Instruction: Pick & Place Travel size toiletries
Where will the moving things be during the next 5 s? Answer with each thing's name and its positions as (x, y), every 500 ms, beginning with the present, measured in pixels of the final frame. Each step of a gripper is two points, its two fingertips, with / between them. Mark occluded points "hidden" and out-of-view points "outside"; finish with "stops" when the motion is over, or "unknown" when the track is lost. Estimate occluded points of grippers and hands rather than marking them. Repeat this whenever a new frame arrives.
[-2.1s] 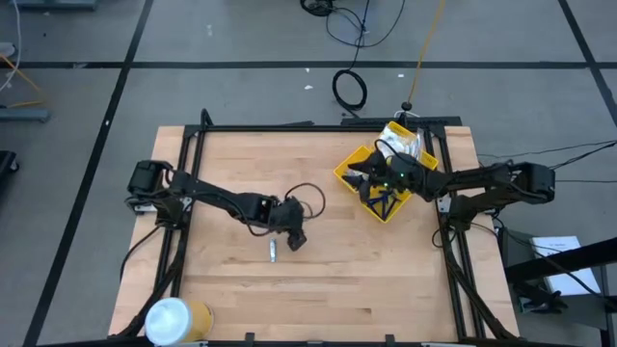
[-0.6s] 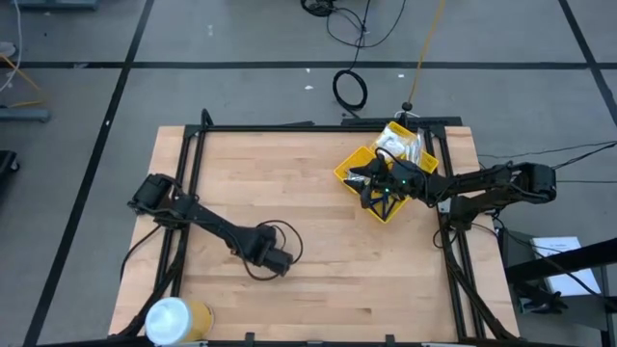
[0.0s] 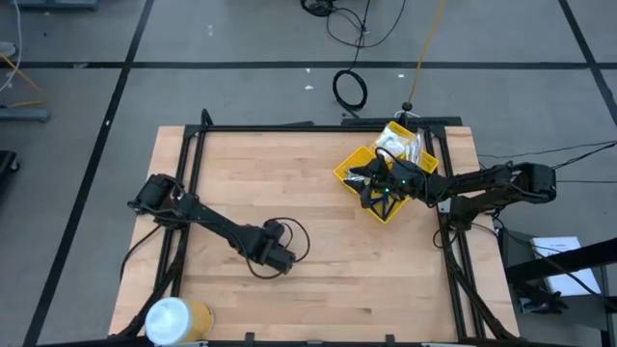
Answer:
small silver toiletry tube: hidden hidden hidden hidden (322, 212) (342, 207) (341, 200) (340, 194) (350, 168) (357, 173) (358, 178)
robot's left gripper: (269, 243)/(275, 246) (270, 233)/(283, 242) (272, 237)/(282, 243) (283, 235)/(284, 236) (325, 215)/(326, 216) (343, 212)/(343, 214) (344, 213)/(344, 215) (341, 208)/(344, 219) (317, 192)/(323, 215) (289, 182)/(297, 206) (258, 176)/(266, 198)
robot's right gripper: (344, 179)/(348, 170) (344, 179)/(348, 170) (344, 179)/(348, 170) (344, 180)/(349, 170) (340, 209)/(339, 195) (342, 218)/(340, 204) (339, 212)/(339, 208) (338, 193)/(339, 190) (349, 161)/(350, 159) (362, 160)/(363, 159) (355, 166)/(366, 156)

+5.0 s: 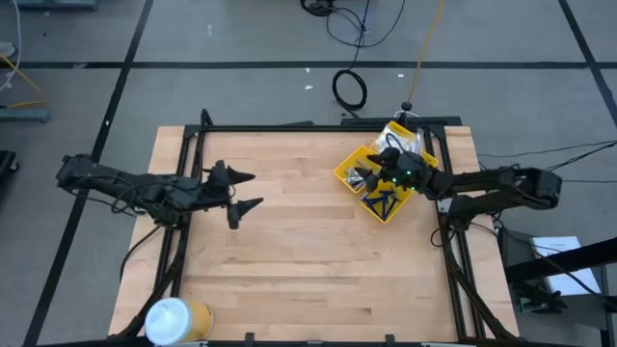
robot's left gripper: (258, 176)/(266, 198) (248, 181)/(254, 203) (240, 186)/(244, 207) stops
robot's right gripper: (355, 166)/(366, 156) (378, 195)/(372, 175) (393, 204)/(387, 181) (394, 206)/(389, 185) (387, 202)/(387, 181) stops

